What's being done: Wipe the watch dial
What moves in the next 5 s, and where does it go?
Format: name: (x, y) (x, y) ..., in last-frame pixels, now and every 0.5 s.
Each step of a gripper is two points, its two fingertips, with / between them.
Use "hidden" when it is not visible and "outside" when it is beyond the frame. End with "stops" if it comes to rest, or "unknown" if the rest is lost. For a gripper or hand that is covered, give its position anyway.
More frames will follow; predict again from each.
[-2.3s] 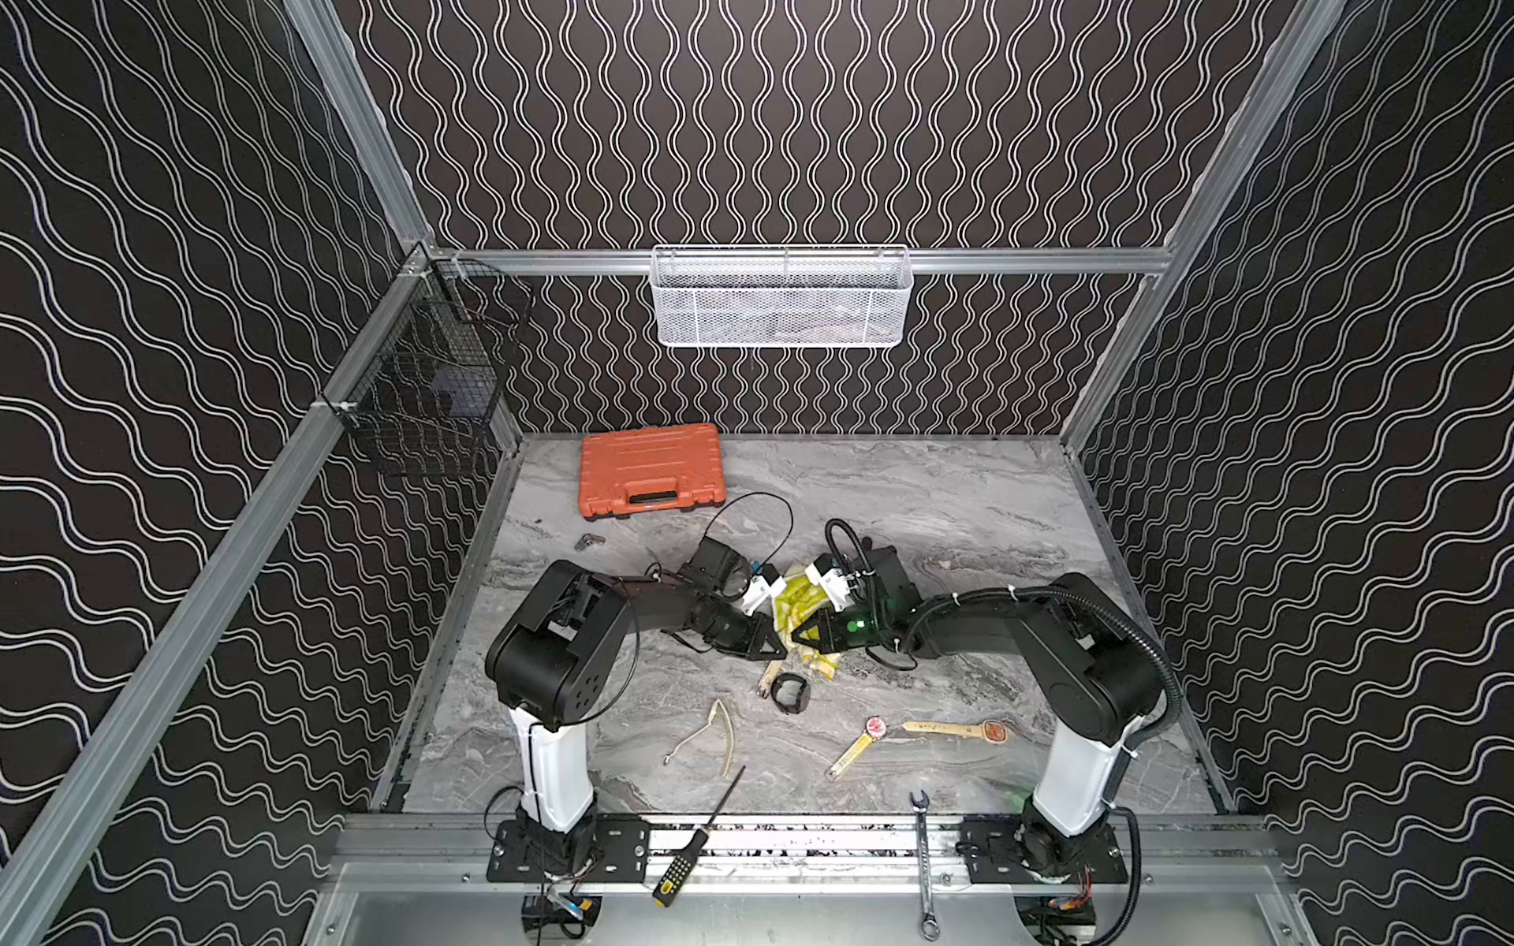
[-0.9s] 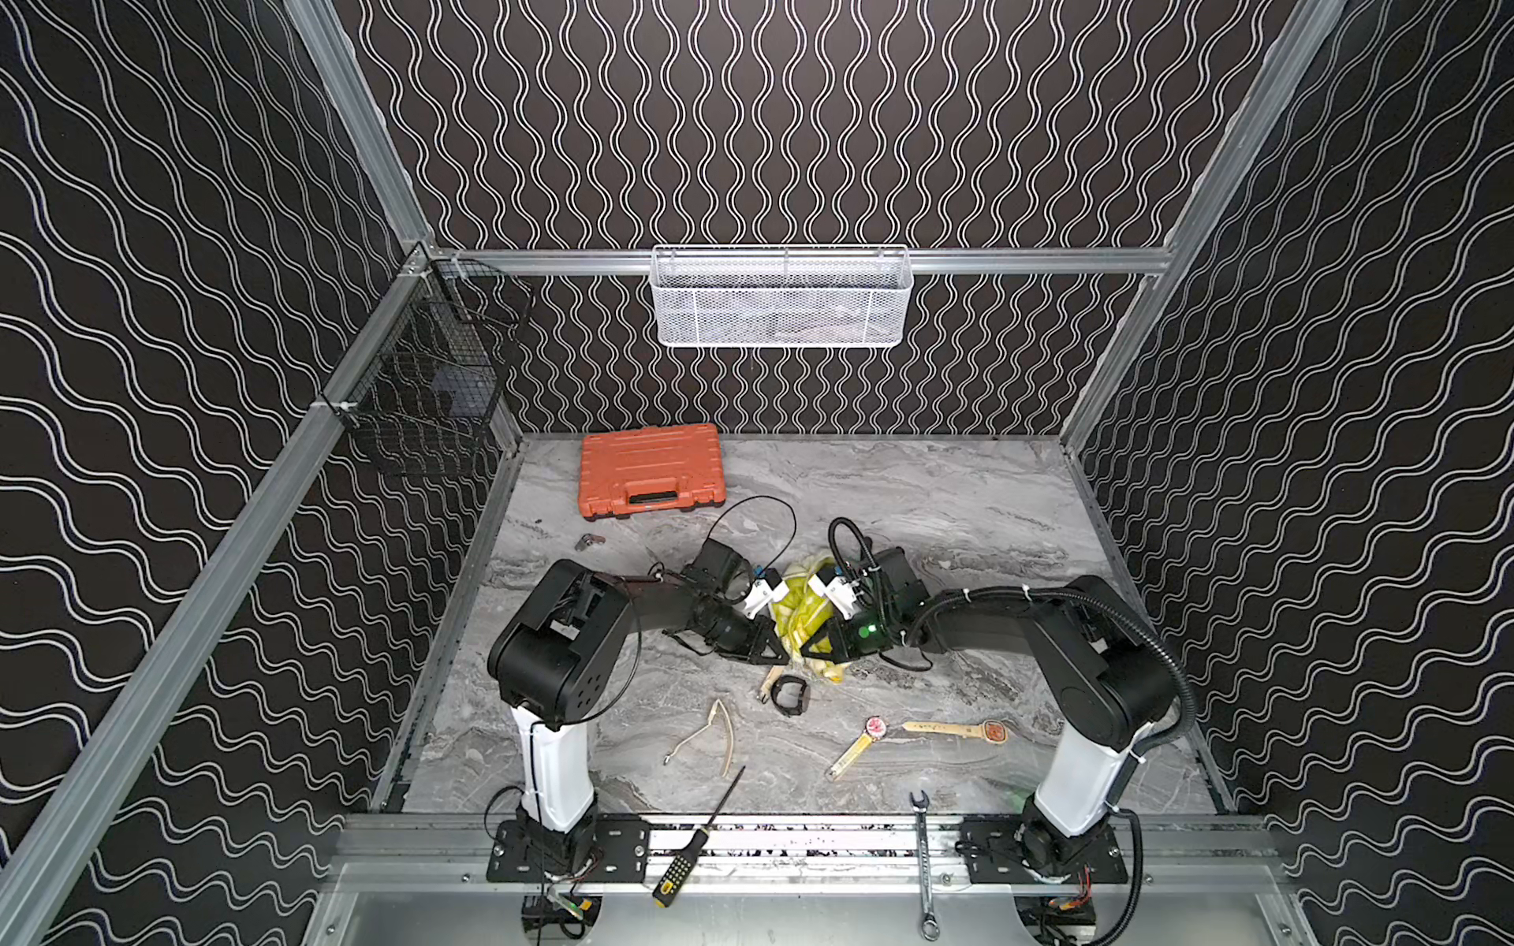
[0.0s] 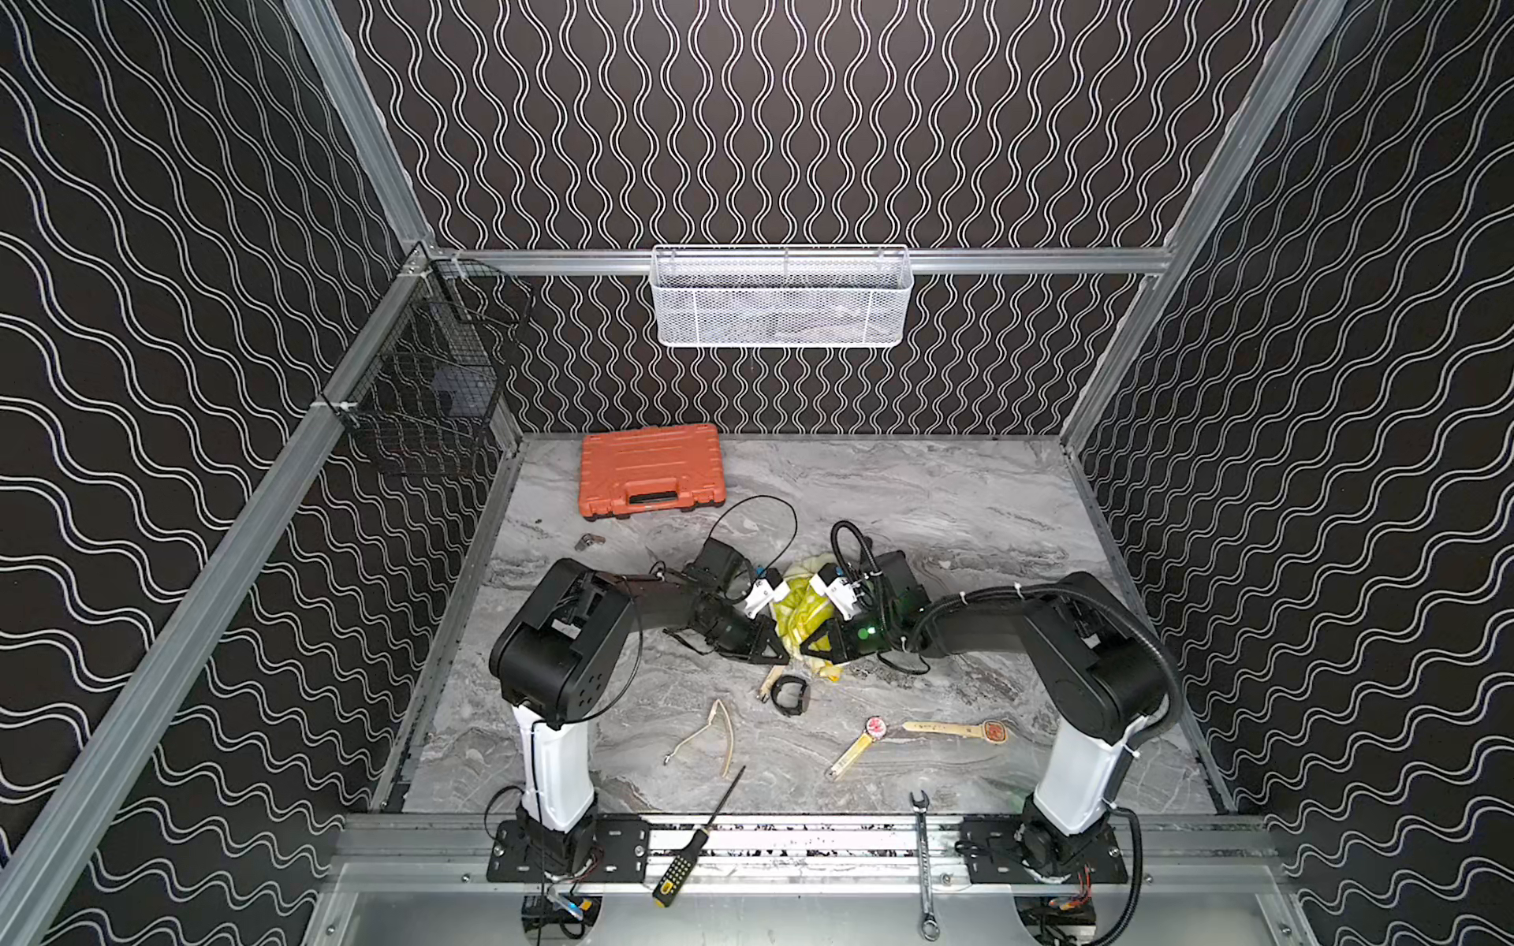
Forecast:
beige watch with white dial: (778, 665) (778, 665) (777, 648) (785, 627) (791, 611) (764, 570) (735, 564) (723, 569) stops
robot's left gripper: (785, 660)/(786, 660) (784, 660)/(786, 661) (780, 661)/(782, 661) (794, 605)/(795, 606) (804, 635)/(805, 637) (757, 569)/(759, 570) (742, 555)/(744, 555) (719, 560)/(728, 560) (703, 523)/(716, 525) (750, 641)/(764, 645) (771, 687)/(786, 692)
robot's right gripper: (802, 649)/(803, 649) (795, 645)/(795, 644) (817, 652)/(817, 652) (836, 649)/(837, 649) (840, 647)/(840, 647) (841, 657)/(841, 657) (839, 660)/(840, 660) (844, 665)/(845, 665) (843, 649)/(854, 648) (874, 610)/(901, 607) (884, 607)/(913, 605)

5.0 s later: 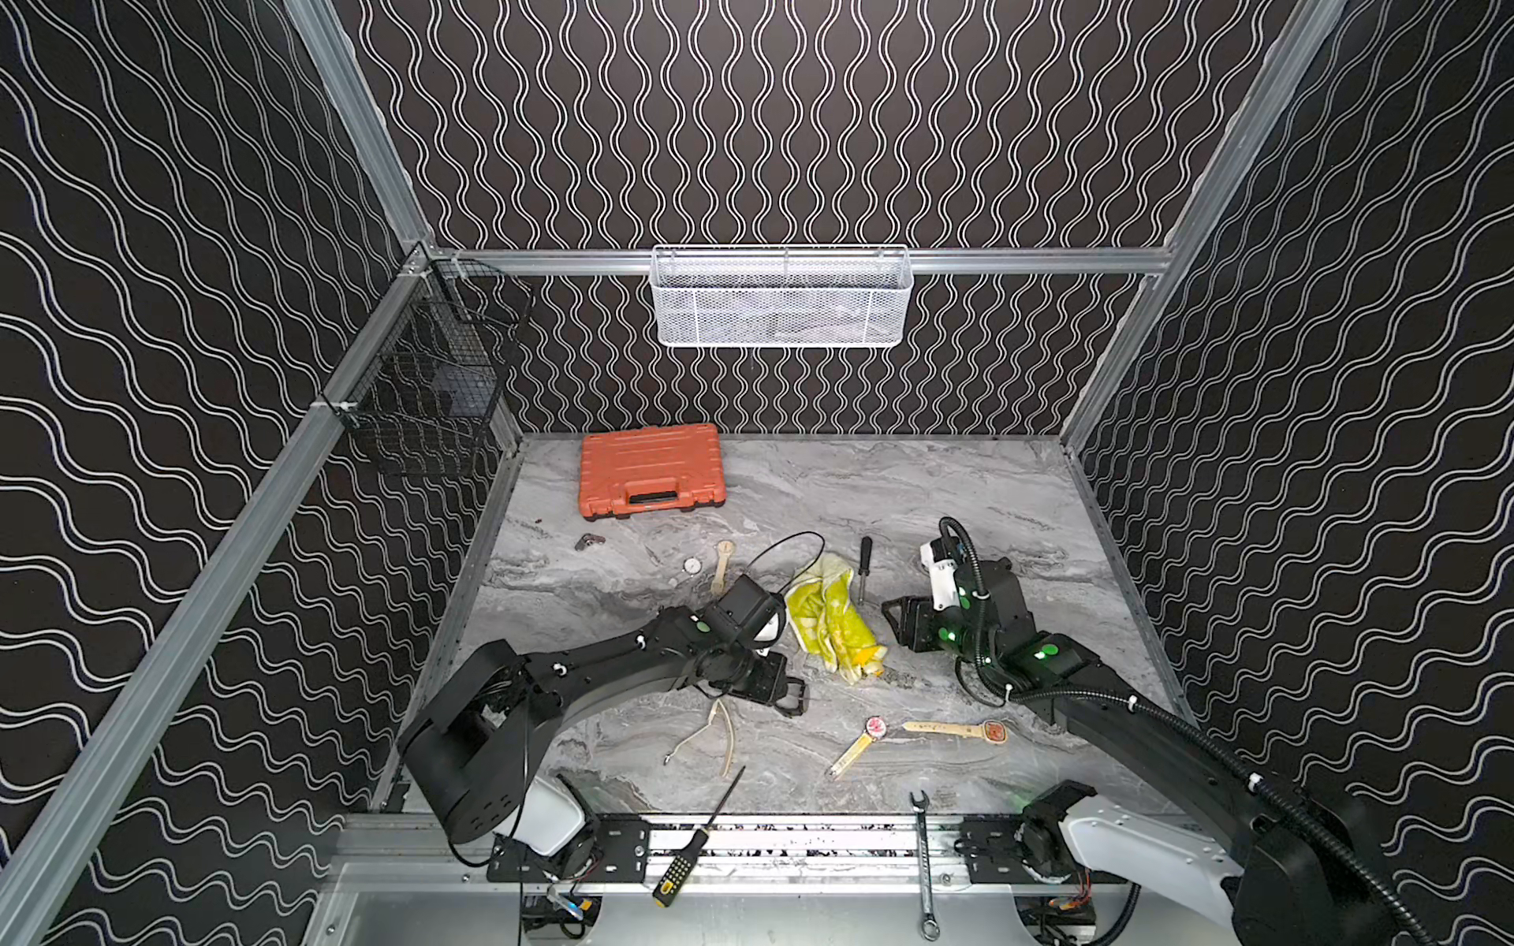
black watch: (788, 693) (788, 693) (816, 681) (844, 675) (847, 663) (837, 657) (829, 656) (833, 657) (834, 661) (835, 664) (841, 653)
robot's left gripper: (771, 687)/(786, 692) (774, 688)/(786, 691) (807, 673)/(810, 674) (852, 647)/(852, 649) (859, 641)/(858, 643) (847, 621)/(846, 623) (840, 624)/(840, 627) (847, 626)/(846, 628) (842, 633)/(840, 636) (849, 638)/(847, 642) (835, 613)/(836, 643)
robot's right gripper: (884, 607)/(913, 605) (878, 606)/(907, 604) (896, 597)/(932, 595) (910, 567)/(949, 561) (915, 580)/(969, 568) (880, 652)/(895, 603) (860, 684)/(861, 632) (849, 680)/(846, 645) (843, 666)/(840, 641) (828, 653)/(827, 652) (853, 629)/(852, 627)

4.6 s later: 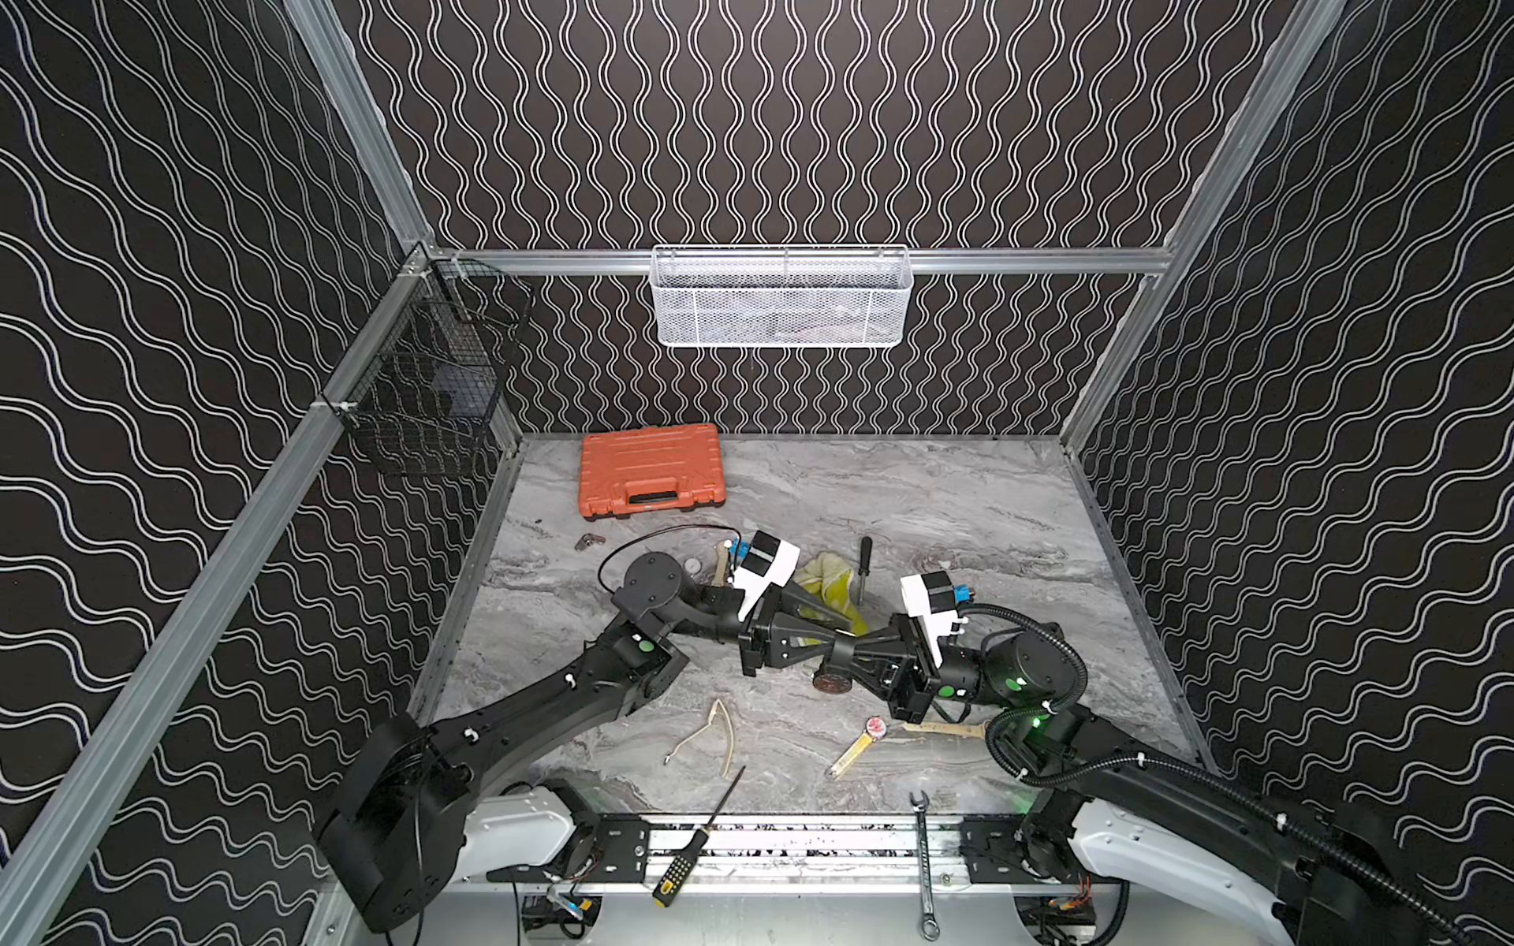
black watch: (835, 665) (843, 650) (845, 641) (837, 629) (842, 623) (846, 616) (851, 613) (855, 614) (855, 626) (850, 647) (842, 668)
robot's left gripper: (850, 626)/(847, 644) (830, 617)/(831, 651) (827, 642)/(824, 694) (829, 629)/(831, 665) (830, 624)/(832, 664) (835, 623)/(837, 660) (841, 613)/(844, 637) (844, 623)/(847, 645) (847, 627)/(850, 657) (839, 658)/(839, 693) (826, 671)/(824, 706)
robot's right gripper: (828, 652)/(827, 650) (855, 621)/(855, 620) (836, 628)/(836, 627) (826, 619)/(826, 618) (826, 613)/(826, 612) (827, 611)/(826, 610) (831, 601)/(831, 600) (833, 610)/(833, 609) (836, 613)/(835, 612) (829, 647)/(828, 645) (824, 657)/(823, 655)

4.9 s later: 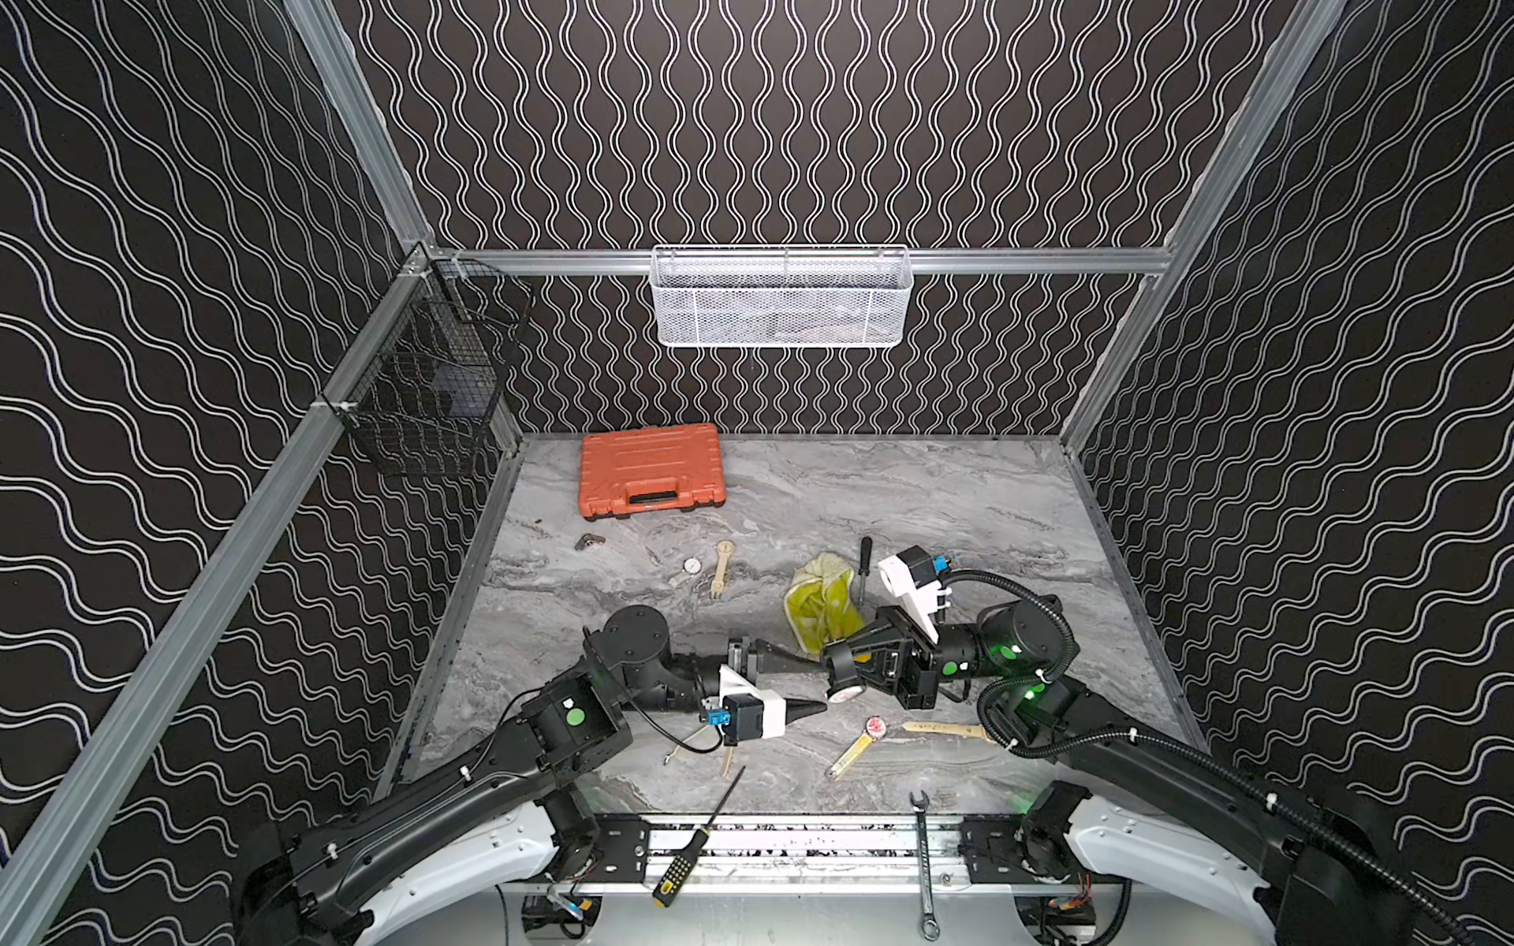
robot's left gripper: (828, 670)/(827, 706) (828, 671)/(827, 703) (846, 667)/(844, 703) (866, 667)/(864, 700) (858, 657)/(855, 690) (863, 654)/(861, 671) (870, 670)/(869, 680) (881, 681)/(880, 690) (886, 691)/(885, 699) (877, 680)/(872, 726) (860, 666)/(855, 709)
robot's right gripper: (823, 659)/(822, 657) (831, 646)/(830, 645) (825, 643)/(825, 642) (826, 637)/(825, 636) (827, 634)/(827, 634) (828, 630)/(827, 630) (837, 644)/(832, 635) (860, 651)/(857, 618) (861, 655)/(860, 633) (857, 640)/(856, 637) (839, 636)/(838, 634)

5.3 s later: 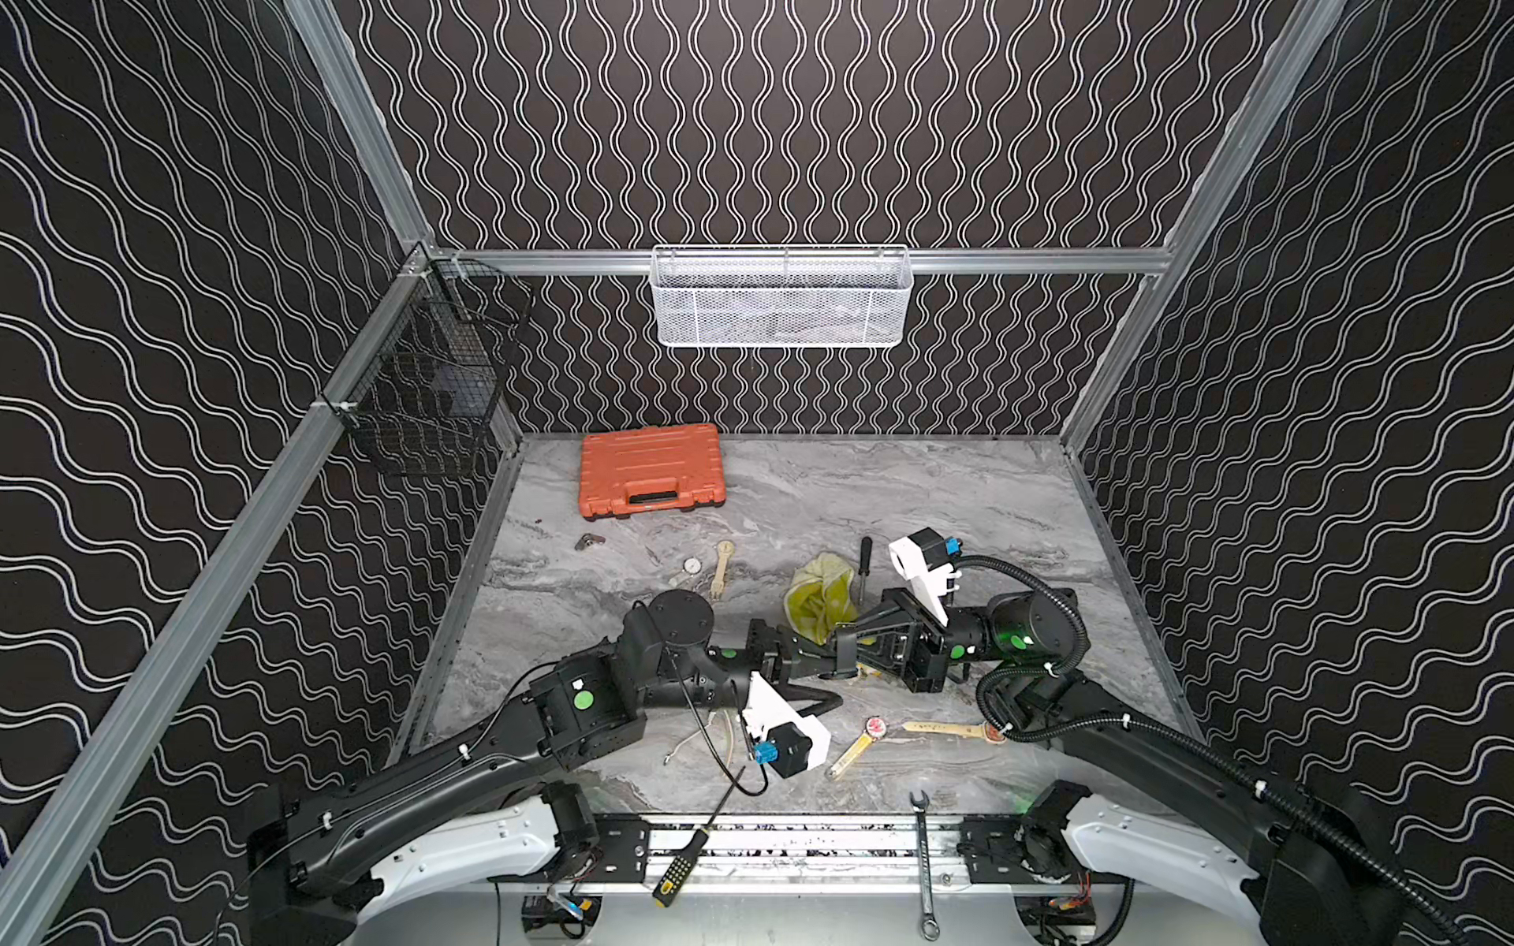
black watch: (842, 650) (840, 665) (854, 679) (863, 700) (868, 702) (868, 694) (865, 678) (845, 665) (825, 653) (808, 641) (822, 646)
robot's left gripper: (849, 666)/(841, 700) (844, 673)/(844, 674) (859, 695)/(858, 701) (868, 719)/(867, 726) (873, 720)/(872, 727) (870, 707)/(866, 740) (868, 698)/(868, 702) (830, 654)/(830, 657) (797, 641)/(799, 643) (811, 659)/(812, 661) (831, 662)/(832, 664)
robot's right gripper: (833, 639)/(832, 637) (830, 654)/(823, 642) (861, 653)/(871, 611) (870, 693)/(877, 650) (866, 692)/(867, 676) (865, 670)/(865, 669) (858, 660)/(858, 658) (843, 620)/(861, 587) (873, 621)/(908, 619) (857, 650)/(880, 650) (869, 643)/(870, 643)

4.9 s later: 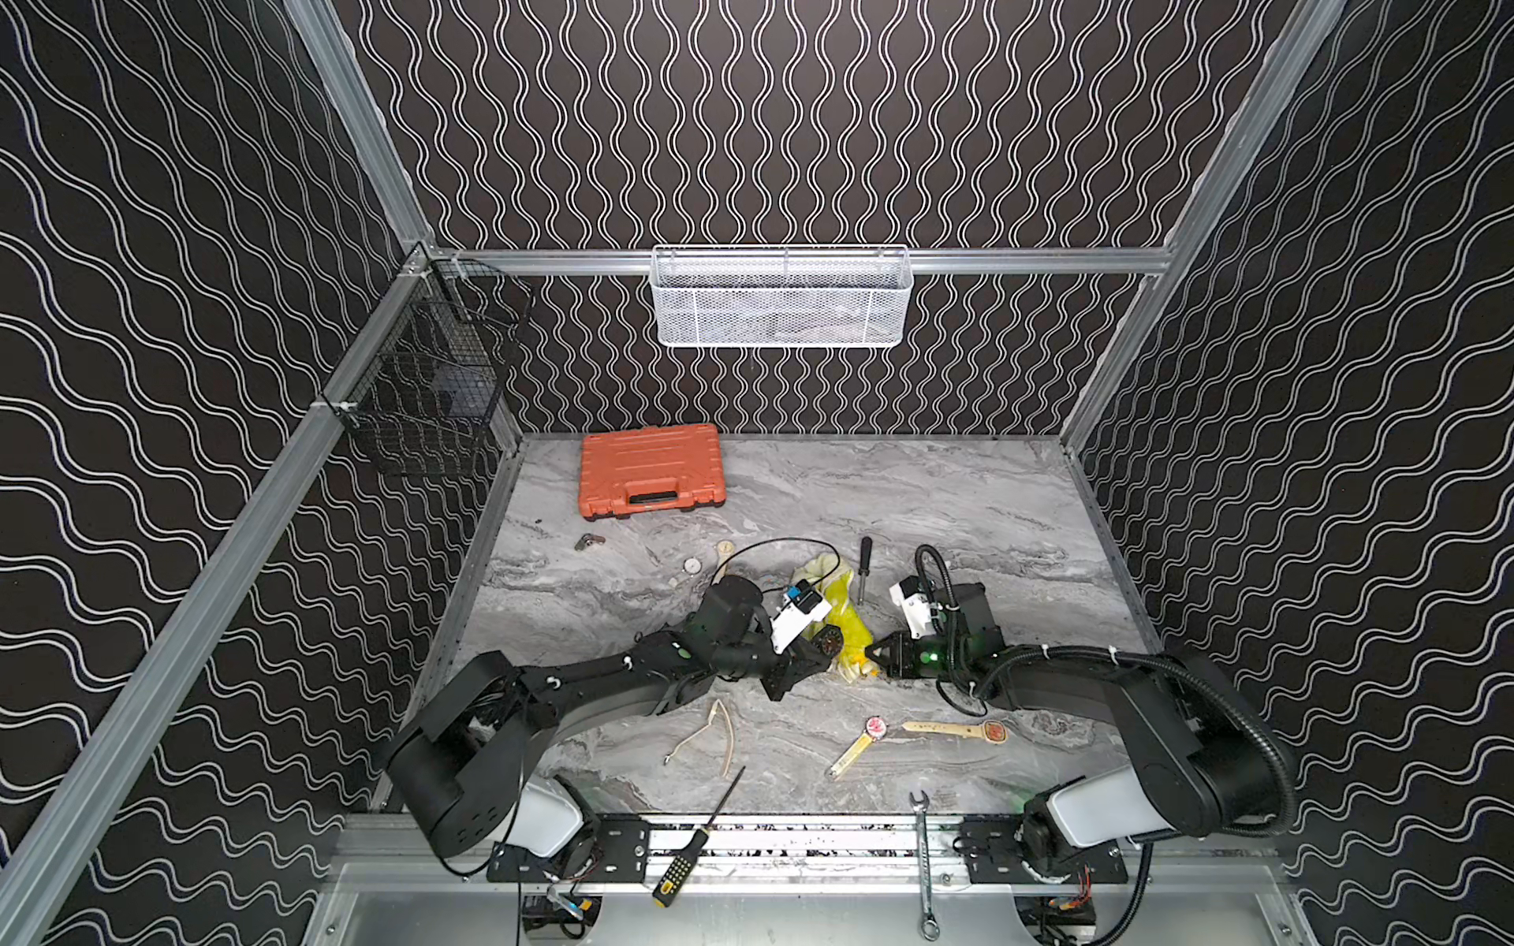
black watch: (826, 643) (814, 655) (804, 681) stops
robot's left gripper: (827, 661)/(828, 662) (820, 673)/(821, 674) (815, 687)/(816, 688) (808, 691)/(809, 692) stops
robot's right gripper: (867, 652)/(868, 652) (859, 633)/(860, 632) (821, 676)/(822, 675) (813, 674)/(814, 674) (840, 647)/(842, 646) (817, 673)/(818, 672) (835, 681)/(836, 679) (812, 679)/(813, 678) (826, 677)/(827, 676) (815, 672)/(817, 671) (822, 688)/(823, 687)

